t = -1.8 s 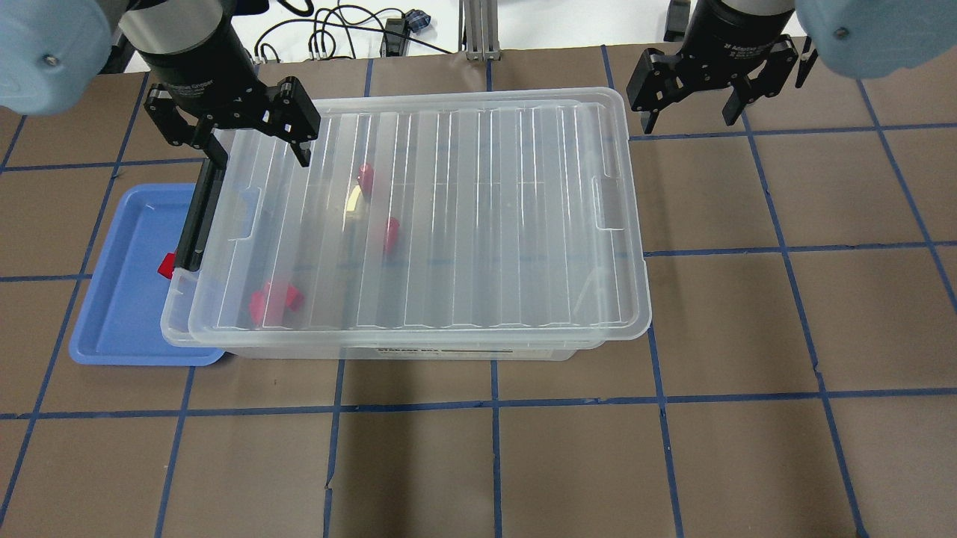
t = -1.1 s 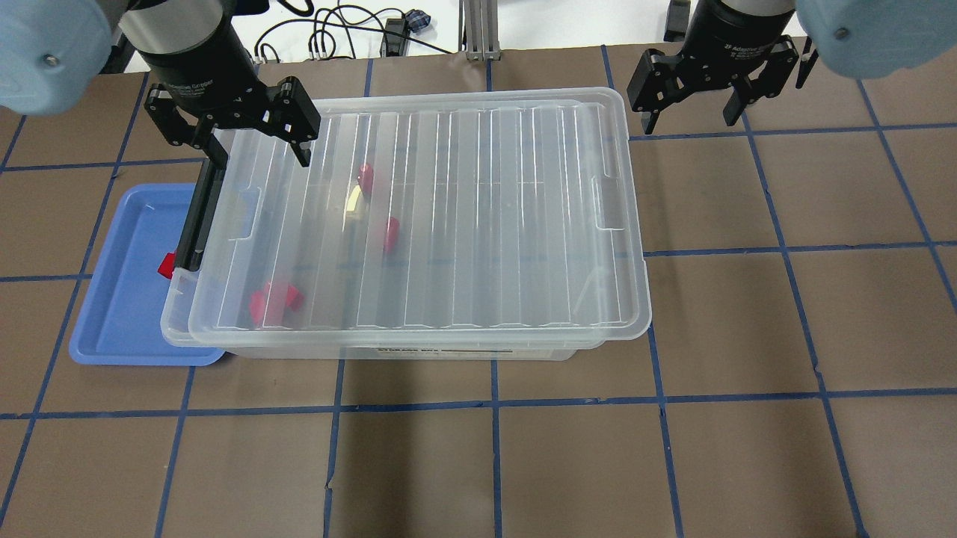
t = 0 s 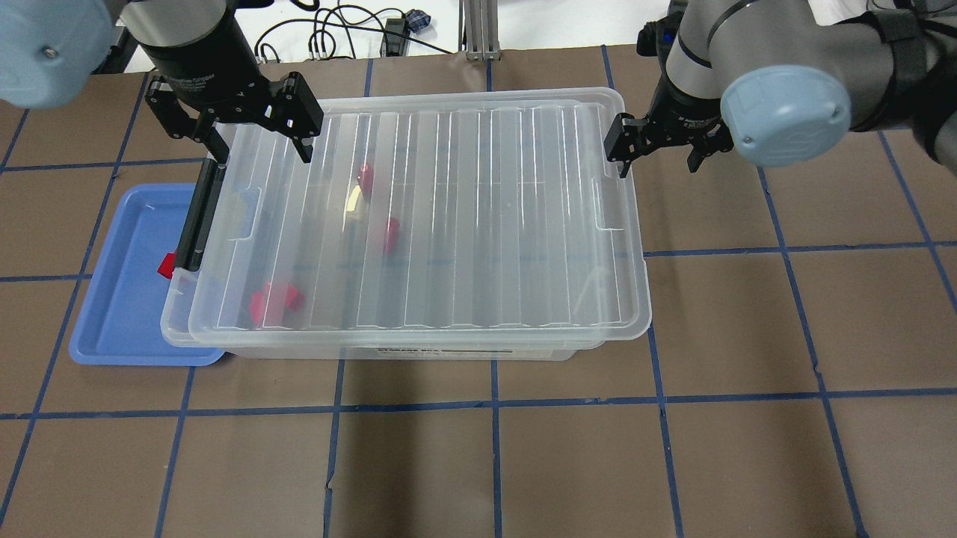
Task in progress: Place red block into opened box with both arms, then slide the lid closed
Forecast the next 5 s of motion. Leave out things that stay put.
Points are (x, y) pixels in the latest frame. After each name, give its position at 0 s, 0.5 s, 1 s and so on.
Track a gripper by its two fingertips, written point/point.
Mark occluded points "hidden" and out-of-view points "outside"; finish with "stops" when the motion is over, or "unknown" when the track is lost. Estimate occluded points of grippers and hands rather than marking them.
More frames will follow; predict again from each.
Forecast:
clear plastic lid: (425, 214) (427, 213) (443, 212) (497, 207) (522, 207) (552, 209) (560, 211) stops
red block: (170, 266) (170, 266) (170, 266) (170, 266) (170, 266) (170, 266) (170, 266) (153, 244) (123, 199) (162, 171) (235, 182)
robot's left gripper: (230, 160)/(307, 158) (187, 165)/(262, 159) (110, 175)/(175, 168) (100, 198)/(148, 191) (125, 217)/(166, 222) (148, 245)/(186, 254) (157, 264)/(194, 274) (158, 257)/(176, 263) (110, 203)/(127, 209) (144, 156)/(164, 159) (238, 186)/(260, 186)
robot's right gripper: (626, 171)/(690, 167) (619, 186)/(680, 182) (638, 182)/(700, 180) (691, 170)/(754, 173) (720, 166)/(784, 168) (747, 170)/(814, 172) (761, 168)/(830, 168) (703, 132)/(776, 124) (678, 136)/(757, 130) stops

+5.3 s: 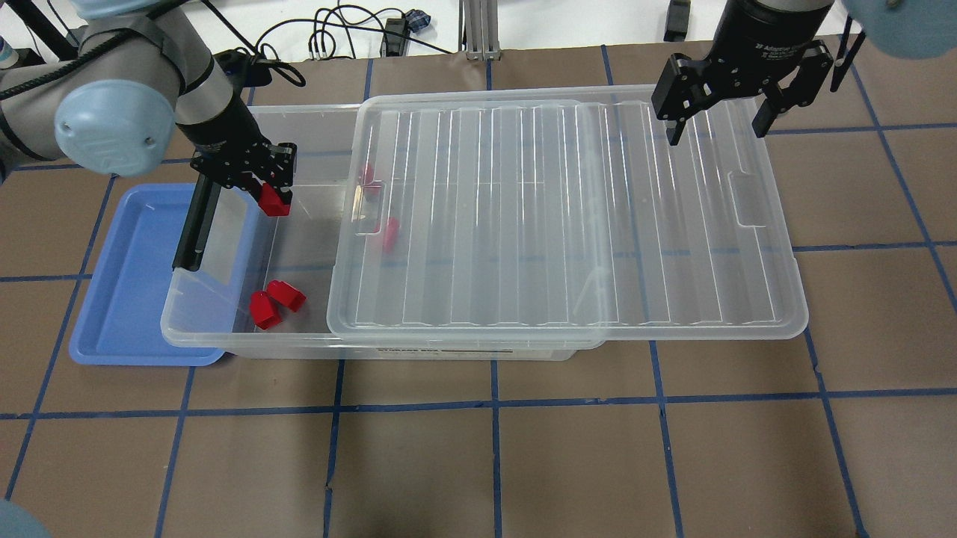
red block: (272, 199) (292, 217) (302, 239) (304, 257) stops
robot's left gripper: (266, 201)/(287, 200) (286, 219)/(306, 217) (295, 240)/(315, 238) (300, 260)/(320, 258) (283, 256)/(316, 253) (260, 215)/(316, 210) (255, 160)/(324, 159) (274, 149)/(353, 155) (222, 148)/(302, 148) (214, 162)/(291, 161) (182, 168)/(257, 161)
robot's right gripper: (675, 139)/(754, 134) (674, 138)/(753, 133) (675, 133)/(756, 128) (675, 132)/(756, 127) (676, 133)/(757, 128) (687, 130)/(768, 126) (789, 130)/(871, 134) (823, 184)/(900, 185) (809, 223)/(882, 222) (793, 221)/(865, 219) (773, 223)/(843, 219)

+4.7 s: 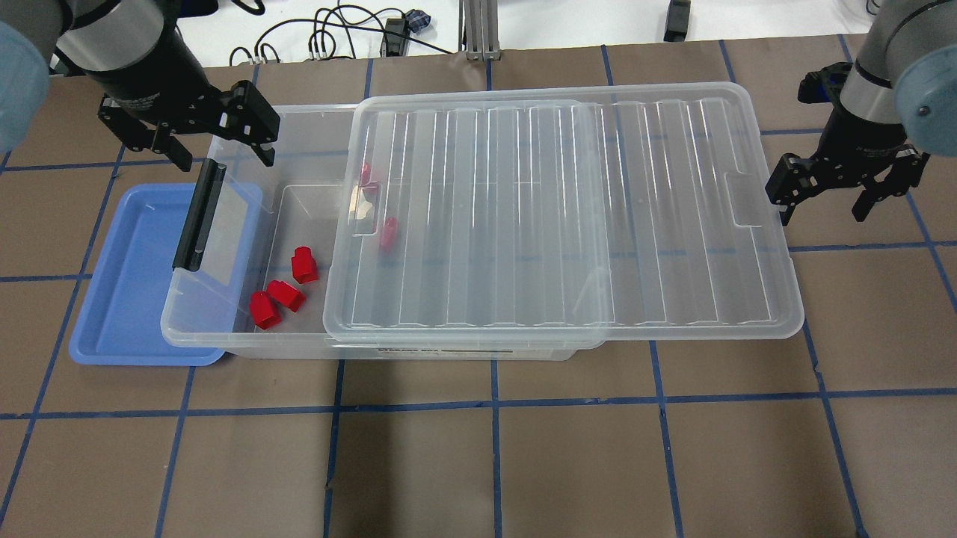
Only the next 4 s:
clear plastic lid: (556, 211) (531, 211) (496, 211) (461, 212) (435, 213) (426, 214) stops
robot's left gripper: (195, 165)/(271, 160) (190, 168)/(265, 161) (205, 166)/(280, 162) (225, 165)/(301, 162) (225, 161)/(301, 161) (214, 162)/(292, 163) (224, 155)/(301, 154) (215, 149)/(290, 149) (211, 151)/(285, 154)
robot's right gripper: (785, 222)/(856, 219) (759, 222)/(828, 218) (718, 219)/(786, 211) (683, 216)/(750, 205) (649, 216)/(713, 203) (652, 194)/(719, 180) (653, 167)/(730, 152) (654, 152)/(735, 147) (654, 132)/(736, 134)

